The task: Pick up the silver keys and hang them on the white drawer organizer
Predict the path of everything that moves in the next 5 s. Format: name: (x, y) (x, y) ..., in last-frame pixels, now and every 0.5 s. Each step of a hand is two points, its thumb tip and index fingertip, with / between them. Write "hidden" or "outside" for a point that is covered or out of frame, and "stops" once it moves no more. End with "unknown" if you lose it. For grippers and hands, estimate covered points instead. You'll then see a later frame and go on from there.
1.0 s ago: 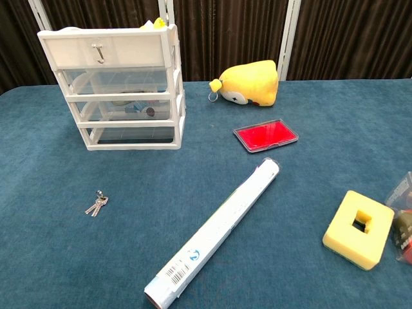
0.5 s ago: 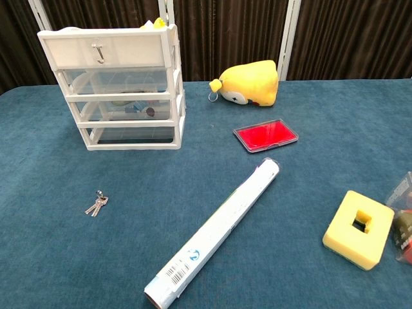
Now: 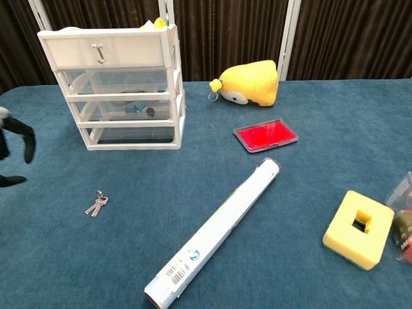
silver keys: (98, 203) (98, 203) (98, 203) (98, 203) (99, 203) (99, 194) (100, 154) (95, 101) (97, 73) (102, 71) (112, 77)
five-fingered robot hand: (26, 179)/(28, 162) (84, 194)/(86, 186) (96, 192)/(97, 184) (99, 194)/(98, 189) (100, 194)/(98, 190) (100, 184)/(97, 181) (99, 144)/(96, 140) (93, 91)/(91, 86) (96, 62)/(94, 57) (100, 61)/(100, 55) (110, 66)/(110, 61)

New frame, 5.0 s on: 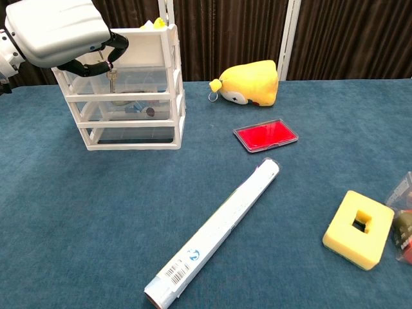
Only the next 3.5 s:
silver keys: (112, 77) (111, 71) (105, 67) (103, 67) (102, 66) (104, 75) stops
five-fingered robot hand: (110, 66)/(110, 61) (108, 60)/(108, 56) (103, 57)/(102, 52) (100, 58)/(99, 52) (95, 59)/(93, 54) (93, 59)/(92, 52) (87, 55)/(88, 42) outside

